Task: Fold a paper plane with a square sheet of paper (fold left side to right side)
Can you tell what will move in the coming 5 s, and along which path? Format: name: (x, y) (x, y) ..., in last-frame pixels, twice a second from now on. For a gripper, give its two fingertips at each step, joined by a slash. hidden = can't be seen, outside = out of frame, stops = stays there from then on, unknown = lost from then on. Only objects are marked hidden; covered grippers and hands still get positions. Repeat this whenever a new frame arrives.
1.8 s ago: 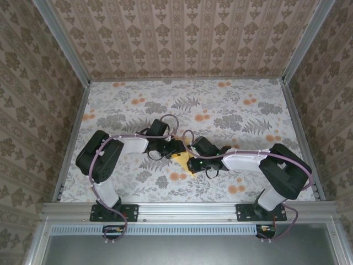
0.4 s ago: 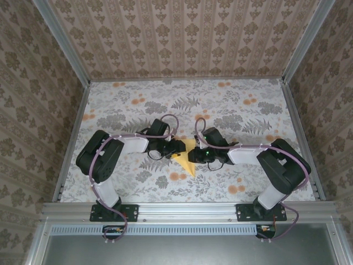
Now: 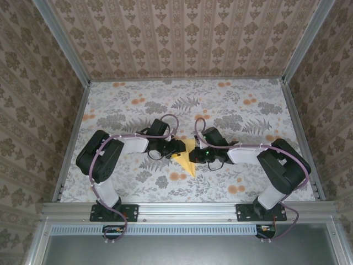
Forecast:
robot's left gripper: (180, 155)/(186, 152) (180, 155)/(186, 152) (180, 155)/(185, 152) (180, 154)/(185, 152) (178, 153)/(184, 150) (188, 146)/(190, 146) (188, 150)/(190, 149) stops
robot's right gripper: (189, 159)/(189, 159) (192, 159)/(192, 159) (193, 159)/(193, 159) (193, 160)/(194, 160) (193, 159)/(193, 159) (193, 159)/(194, 159) (194, 159)/(194, 159) (194, 159)/(194, 159) (196, 156)/(200, 156) (189, 161)/(191, 161) (189, 166)/(191, 167)

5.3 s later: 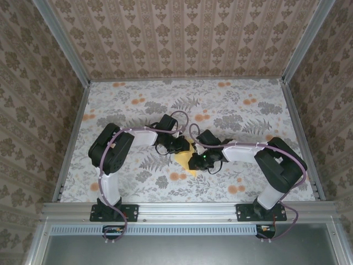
robot's left gripper: (187, 152)/(189, 151) (187, 152)/(189, 151) (187, 152)/(189, 151) (187, 153)/(189, 152) (188, 153)/(190, 153) (188, 153)/(190, 153) (188, 153)/(190, 153) (188, 153)/(190, 153) (182, 149)/(186, 148) (185, 155)/(187, 155) (188, 160)/(189, 160)
robot's right gripper: (189, 169)/(192, 169) (191, 171)/(193, 171) (193, 174)/(194, 173) (193, 175)/(194, 175) (194, 177)/(195, 176) (197, 180)/(198, 180) (194, 170)/(196, 170) (190, 169)/(192, 169) stops

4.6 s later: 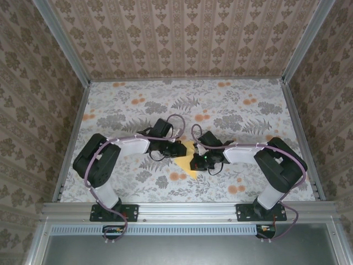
robot's left gripper: (185, 155)/(186, 155) (188, 160)/(189, 160) (188, 160)/(189, 160) (185, 156)/(186, 156) (181, 148)/(182, 148) (180, 145)/(180, 144) (177, 141)/(178, 141) (171, 135)/(173, 134) (162, 139)/(169, 137) (172, 147)/(179, 144) (180, 146)/(186, 143)
robot's right gripper: (191, 169)/(192, 169) (192, 169)/(192, 169) (192, 169)/(192, 169) (192, 170)/(192, 170) (192, 170)/(192, 170) (192, 170)/(192, 170) (192, 170)/(192, 170) (191, 169)/(192, 169) (193, 151)/(201, 152) (194, 148)/(204, 149) (196, 147)/(206, 147)

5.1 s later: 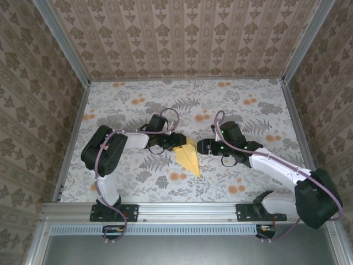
yellow paper sheet: (188, 155) (189, 155) (181, 137) (169, 115) (172, 113) (174, 114) (176, 115) (176, 118) (184, 122) (187, 130) (187, 141)
robot's left gripper: (182, 146)/(187, 144) (186, 141)/(188, 141) (178, 124)/(178, 124) (162, 102)/(162, 102) (164, 98)/(164, 98) (167, 96)/(167, 96) (167, 100)/(167, 100) (168, 102)/(169, 101) (158, 112)/(163, 109) (137, 123)/(147, 119) (130, 125)/(142, 121)
robot's right gripper: (198, 146)/(208, 146) (205, 143)/(217, 145) (206, 139)/(218, 143) (198, 137)/(206, 141) (184, 130)/(188, 133) (179, 123)/(181, 126) (182, 119)/(183, 120) (183, 122)/(183, 123) (188, 126)/(188, 126) (195, 134)/(195, 134) (195, 142)/(195, 141)

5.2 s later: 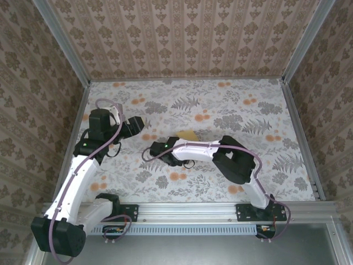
yellow paper sheet: (188, 145) (190, 148) (191, 151) (190, 151) (191, 151) (191, 151) (191, 152) (191, 153) (191, 152) stops
robot's left gripper: (129, 126)/(142, 121) (131, 127)/(143, 123) (139, 136)/(149, 131) (153, 141)/(162, 136) (175, 144)/(182, 141) (183, 140)/(183, 140) (182, 141)/(182, 141) (183, 141)/(183, 141) (182, 143)/(182, 143) (176, 141)/(183, 140) (172, 139)/(182, 143)
robot's right gripper: (191, 147)/(192, 146) (189, 159)/(190, 156) (185, 165)/(191, 157) (187, 157)/(198, 149) (195, 145)/(212, 143) (201, 139)/(214, 140) (195, 141)/(203, 142) (192, 142)/(196, 143) (194, 142)/(196, 143) (198, 144)/(198, 144) (197, 140)/(197, 140)

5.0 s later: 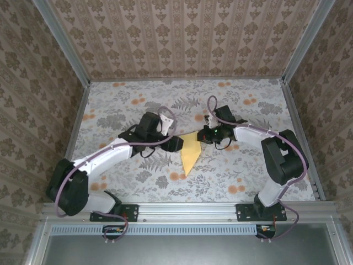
robot's left gripper: (172, 139)/(182, 143) (178, 157)/(189, 165) (185, 158)/(196, 168) (183, 158)/(193, 167) (184, 162)/(189, 166) (186, 163)/(188, 165) (187, 163)/(187, 163) (188, 161)/(188, 161) (188, 160)/(189, 160) (188, 157)/(188, 157) (186, 156)/(186, 156)
robot's right gripper: (196, 140)/(196, 140) (195, 142)/(195, 142) (195, 140)/(195, 140) (195, 141)/(195, 141) (194, 141)/(194, 141) (194, 141)/(194, 141) (194, 139)/(197, 140) (203, 131)/(214, 134) (205, 142)/(216, 145) (200, 148)/(210, 150) (194, 148)/(203, 150)

